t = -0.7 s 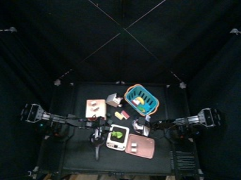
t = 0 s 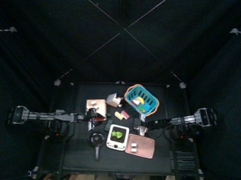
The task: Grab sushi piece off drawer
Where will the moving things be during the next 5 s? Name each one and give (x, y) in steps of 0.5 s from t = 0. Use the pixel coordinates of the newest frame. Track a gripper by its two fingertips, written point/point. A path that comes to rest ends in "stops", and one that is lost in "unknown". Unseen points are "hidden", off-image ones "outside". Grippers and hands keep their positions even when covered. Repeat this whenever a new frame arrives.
robot's left gripper: (106, 117)/(106, 125) (96, 112)/(97, 120) (92, 106)/(94, 115) (90, 103)/(93, 110) (89, 100)/(93, 108) stops
robot's right gripper: (131, 130)/(132, 122) (128, 130)/(128, 121) (127, 130)/(128, 122) (124, 129)/(125, 120) stops

